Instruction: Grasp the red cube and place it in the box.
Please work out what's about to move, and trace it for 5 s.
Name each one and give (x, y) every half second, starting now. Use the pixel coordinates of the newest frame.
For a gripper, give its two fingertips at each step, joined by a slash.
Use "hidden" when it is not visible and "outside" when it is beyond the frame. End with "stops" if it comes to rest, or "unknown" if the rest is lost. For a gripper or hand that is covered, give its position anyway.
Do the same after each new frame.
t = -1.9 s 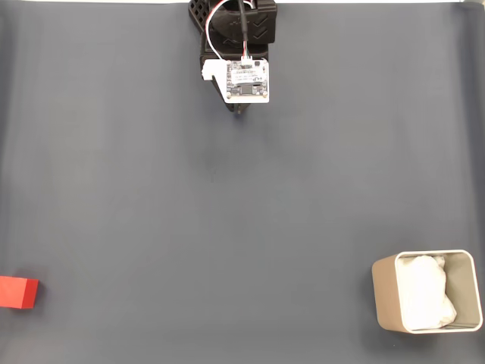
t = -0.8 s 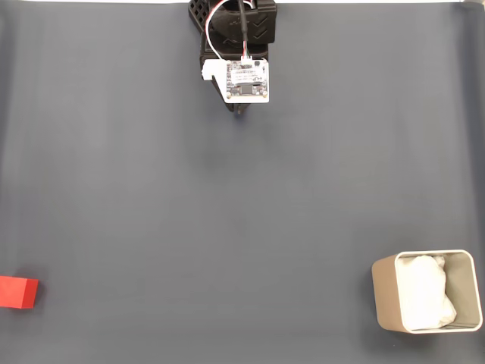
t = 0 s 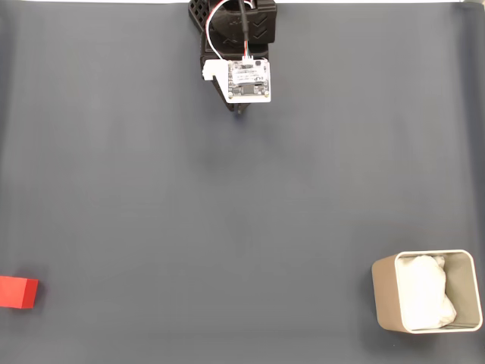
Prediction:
black robot gripper: (232, 111)/(239, 114) (232, 111)/(239, 114) (233, 119)/(240, 122) (234, 140)/(242, 141) (234, 149)/(243, 150) (225, 155)/(234, 156) (181, 163)/(189, 167) (117, 172)/(124, 178) (66, 187)/(72, 195) (50, 214)/(61, 227) (41, 236)/(59, 258)

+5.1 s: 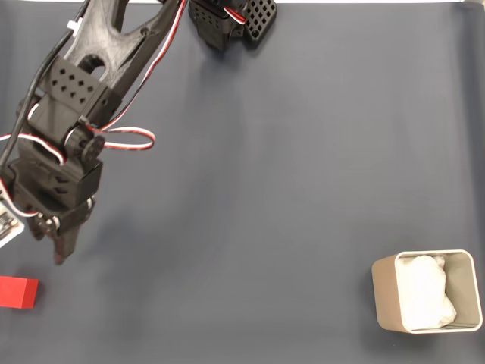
red cube: (17, 292) (17, 292) (17, 292) (17, 292) (17, 292) (17, 292) (17, 292) (18, 294) (21, 297) (24, 299) (29, 300)
black robot gripper: (39, 240)/(58, 264) (19, 249)/(42, 279) (15, 248)/(55, 296) (12, 261)/(56, 310) (6, 268)/(52, 318) (0, 267)/(44, 320) (3, 271)/(52, 320) (7, 277)/(62, 326) (9, 279)/(64, 329) (12, 282)/(69, 331) (18, 285)/(73, 333)

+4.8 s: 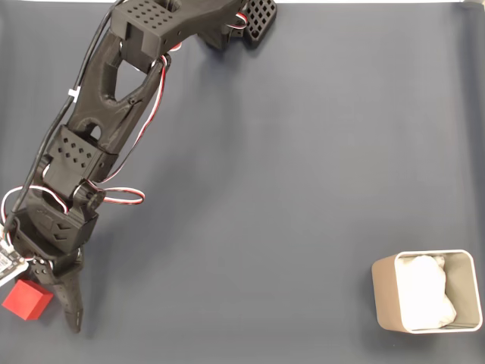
red cube: (28, 300) (31, 300) (29, 298) (32, 293) (64, 283) (159, 256) (261, 232) (332, 242) (403, 252) (438, 267) (444, 278)
black robot gripper: (17, 284)/(77, 332) (18, 287)/(68, 333) (18, 289)/(50, 317) (20, 287)/(50, 310) (48, 280)/(87, 300) (140, 257)/(183, 269) (239, 239)/(283, 240) (310, 252)/(351, 244) (380, 264)/(419, 248) (416, 280)/(452, 260) (424, 292)/(458, 271)

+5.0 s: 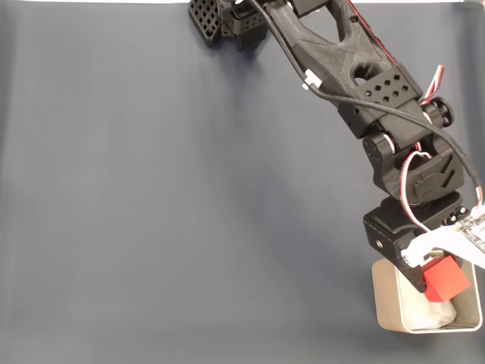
red cube: (444, 278) (446, 278) (449, 283) (440, 285) (431, 288) (424, 290) (419, 291) (414, 293) stops
black robot gripper: (424, 292)/(458, 271) (424, 291)/(459, 270) (427, 297)/(462, 275) (432, 301)/(468, 276) (437, 305)/(474, 277) (439, 308)/(475, 281) (434, 310)/(468, 289) (430, 311)/(462, 297) (428, 309)/(446, 305) (381, 298)/(392, 296) (281, 245)/(292, 246)

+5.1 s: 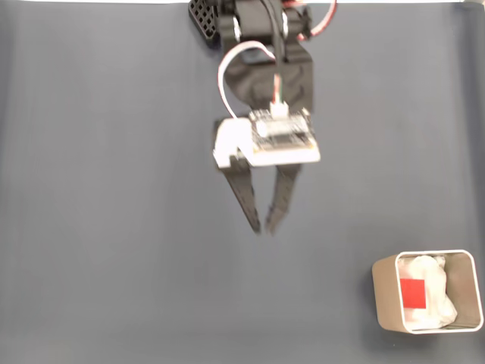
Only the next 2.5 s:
black robot gripper: (258, 233)/(270, 234) (236, 168)/(245, 169) (232, 140)/(239, 142) (227, 125)/(235, 128) (227, 119)/(235, 122) (227, 112)/(235, 115)

